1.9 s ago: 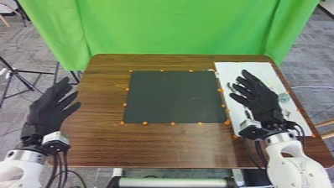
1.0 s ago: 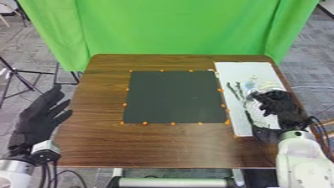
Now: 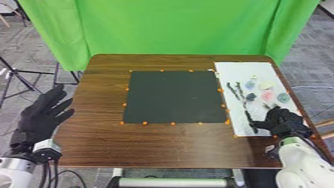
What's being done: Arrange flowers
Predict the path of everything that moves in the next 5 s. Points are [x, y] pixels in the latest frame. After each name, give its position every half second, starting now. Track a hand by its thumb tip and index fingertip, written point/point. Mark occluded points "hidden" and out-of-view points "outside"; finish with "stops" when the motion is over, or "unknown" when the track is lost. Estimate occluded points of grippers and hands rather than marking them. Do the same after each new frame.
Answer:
single dark green sprig: [251, 121] hidden hidden hidden hidden hidden hidden hidden hidden hidden [143, 113]
left hand: [73, 111]/[72, 100] [73, 111]/[72, 100] [73, 111]/[72, 100] [62, 109]/[60, 97] [46, 115]/[45, 104] [53, 115]/[52, 103] [71, 104]/[70, 92] [76, 101]/[76, 90] [79, 101]/[80, 89] stops
right hand: [250, 124]/[267, 116] [249, 126]/[260, 119] [248, 128]/[254, 122] [249, 121]/[254, 116] [207, 95]/[211, 88] [162, 111]/[164, 103] [146, 118]/[148, 110] [143, 118]/[145, 111] [140, 118]/[143, 111] [140, 119]/[143, 112] [134, 119]/[142, 110]

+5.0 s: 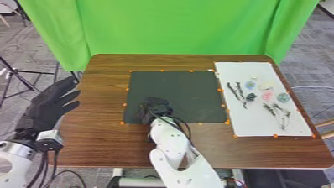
left hand: [79, 103]/[79, 92] [63, 112]/[63, 101] [61, 113]/[60, 102] [59, 115]/[58, 103] [56, 115]/[56, 104] stops
right hand: [134, 119]/[142, 110] [141, 116]/[144, 108] [165, 108]/[171, 98] [213, 96]/[223, 87] [263, 100]/[277, 92] [277, 116]/[291, 107] [277, 125]/[288, 117] [279, 120]/[285, 114] [280, 116]/[287, 113] [279, 115]/[285, 112] [277, 114]/[283, 111]

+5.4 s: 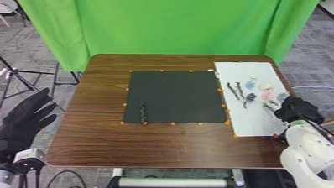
branching light green sprig: [277, 109] [241, 91] [192, 94] [173, 105] [169, 105] [167, 105] stops
left hand: [56, 116]/[55, 104] [56, 116]/[56, 105] [58, 116]/[58, 105] [61, 116]/[60, 104] [63, 115]/[62, 103] [65, 114]/[64, 103] [65, 114]/[65, 102] [64, 114]/[64, 103] stops
right hand: [276, 113]/[282, 110] [243, 97]/[249, 93] [195, 100]/[200, 95] [174, 109]/[178, 104] [170, 110]/[174, 105] [167, 110]/[171, 105] [167, 109]/[171, 104] [168, 110]/[171, 104] stops

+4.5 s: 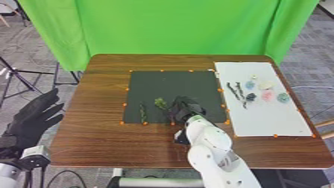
right hand: [169, 113]/[173, 107] [168, 112]/[172, 106] [163, 113]/[172, 106] [165, 110]/[174, 104] [168, 107]/[176, 102] [188, 102]/[198, 96] [229, 96]/[243, 90] [239, 100]/[249, 94] [237, 101]/[245, 97] [232, 100]/[239, 96] [226, 100]/[232, 94]

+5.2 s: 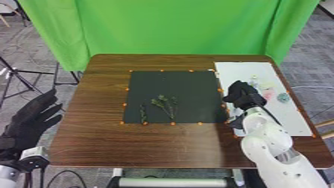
forked dark green sprig: hidden [237, 97] [236, 96] [237, 96] [237, 97] hidden hidden hidden [216, 95] [204, 102] [199, 106]
right hand: [223, 99]/[230, 94] [226, 97]/[239, 92] [225, 106]/[237, 98] [226, 106]/[233, 99] [221, 104]/[232, 97] [224, 102]/[232, 95] [225, 101]/[231, 95] [222, 102]/[227, 96] [212, 103]/[216, 97] [202, 111]/[207, 105] [196, 117]/[201, 109]

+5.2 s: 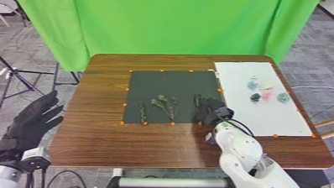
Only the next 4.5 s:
robot's right hand: [202, 118] [203, 119] [201, 118] [203, 118] [201, 119] [202, 119] [201, 111] [196, 116] [198, 116] [198, 119]

